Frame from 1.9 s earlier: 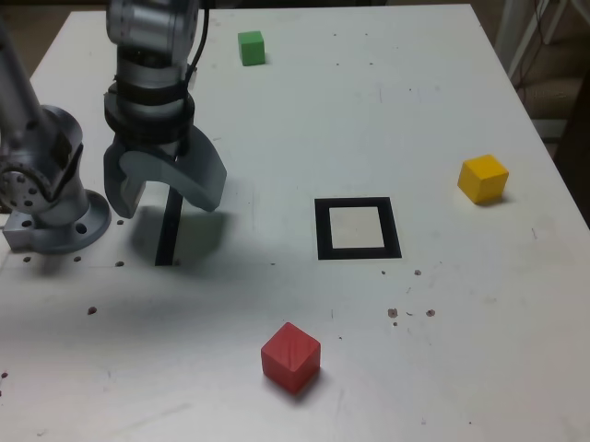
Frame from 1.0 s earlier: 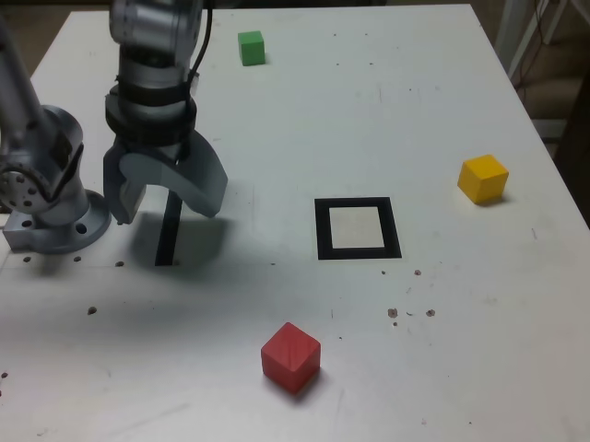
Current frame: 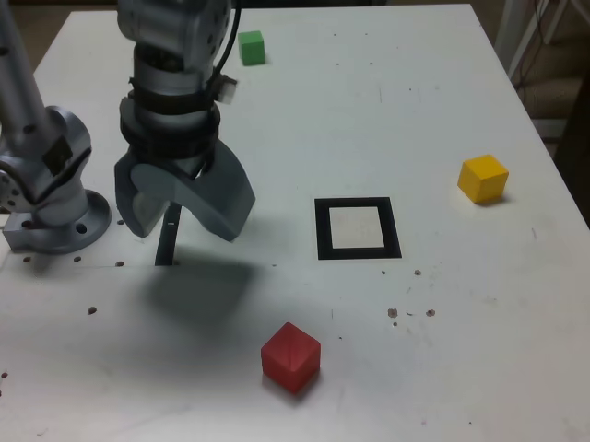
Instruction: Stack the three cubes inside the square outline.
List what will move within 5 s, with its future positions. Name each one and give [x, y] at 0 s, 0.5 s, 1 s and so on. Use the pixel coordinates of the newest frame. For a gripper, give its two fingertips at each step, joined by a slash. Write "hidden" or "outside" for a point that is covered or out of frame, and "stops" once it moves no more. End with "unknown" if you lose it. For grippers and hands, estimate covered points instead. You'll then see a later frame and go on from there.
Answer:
red cube: [290, 358] [290, 358] [290, 358] [290, 358] [290, 358] [290, 358] [290, 358] [291, 329] [291, 299] [296, 267] [320, 227]
gripper: [236, 253]/[155, 223] [260, 270]/[177, 233] [277, 305]/[195, 259] [299, 346]/[218, 290] [319, 381]/[239, 322] [321, 393]/[250, 340] [299, 376]/[264, 351] [291, 368]/[264, 348] [286, 339]/[258, 320] [313, 279]/[284, 265] [330, 241]/[300, 232]

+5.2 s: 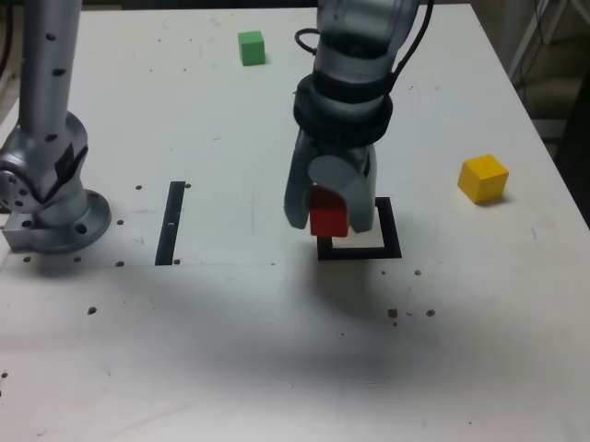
red cube: [329, 211] [342, 212] [355, 214] [360, 217] stops
gripper: [343, 226]/[313, 219] [357, 224]/[330, 219] [389, 229]/[339, 221] [408, 234]/[333, 221] [398, 196]/[320, 184] [431, 142]/[351, 134] [488, 144]/[406, 144] [499, 145]/[422, 149] [516, 168]/[443, 174] [525, 178]/[457, 185] [514, 185]/[458, 191]

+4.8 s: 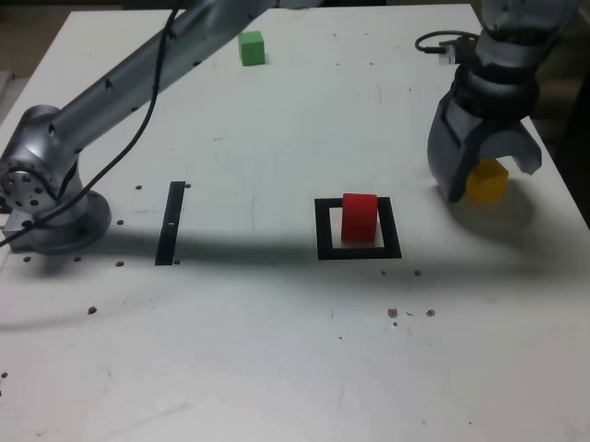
yellow cube: [483, 179] [482, 179] [476, 178] [450, 171] [425, 164] [398, 167] [372, 171] [363, 179] [365, 185] [363, 192] [362, 193]
gripper: [516, 183]/[456, 190] [498, 190]/[461, 194] [490, 190]/[467, 194] [479, 183]/[456, 186] [445, 173]/[419, 175] [396, 183]/[368, 183] [374, 185]/[346, 184] [381, 194]/[353, 193] [381, 199]/[354, 198] [404, 208]/[351, 206] [421, 210]/[338, 205]

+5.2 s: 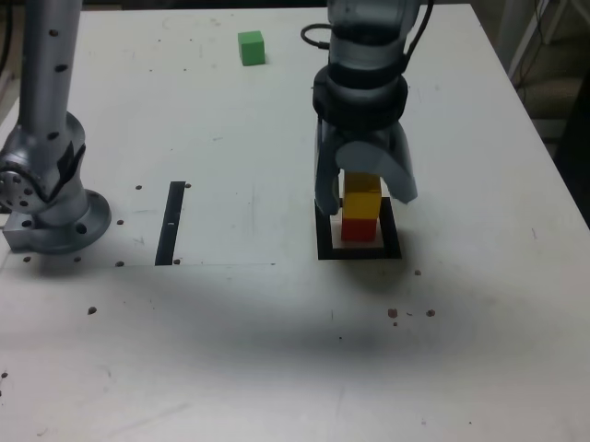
gripper: [421, 203]/[337, 199] [390, 156]/[307, 153] [352, 117]/[273, 114] [325, 91]/[252, 88] [297, 70]/[227, 68] [278, 55]/[211, 52] [270, 46]/[207, 41] [272, 36]/[214, 31] [280, 42]/[225, 36] [280, 58]/[231, 51] [259, 63]/[233, 59]

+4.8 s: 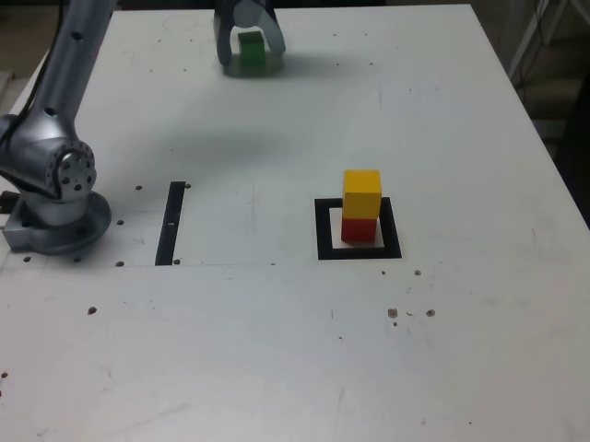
green cube: [252, 48] [252, 50] [252, 52] [253, 54] [258, 65] [264, 75] [271, 76] [297, 91] [328, 119] [346, 142] [356, 157]
gripper: [271, 64]/[232, 58] [255, 60]/[237, 57] [258, 56]/[240, 54] [265, 67]/[245, 67] [273, 81]/[251, 80] [277, 93]/[253, 89] [285, 95]/[260, 89] [310, 112]/[284, 105] [342, 143]/[314, 137] [357, 167]/[329, 160] [368, 179]/[340, 172]

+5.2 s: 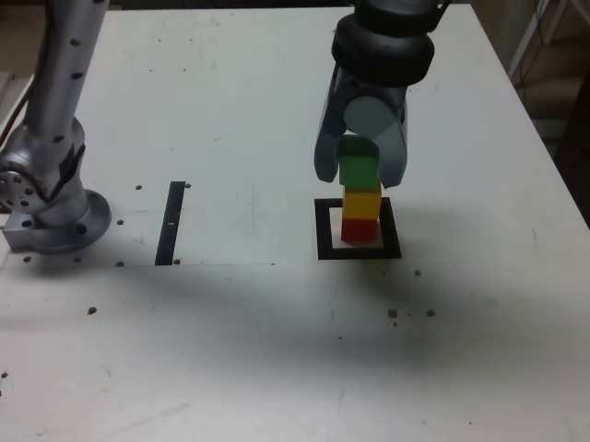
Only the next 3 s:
gripper: [370, 182]/[342, 175] [419, 195]/[343, 176] [424, 197]/[338, 174] [394, 152]/[304, 133] [296, 142]/[211, 120] [241, 171]/[158, 152] [222, 200]/[141, 183]

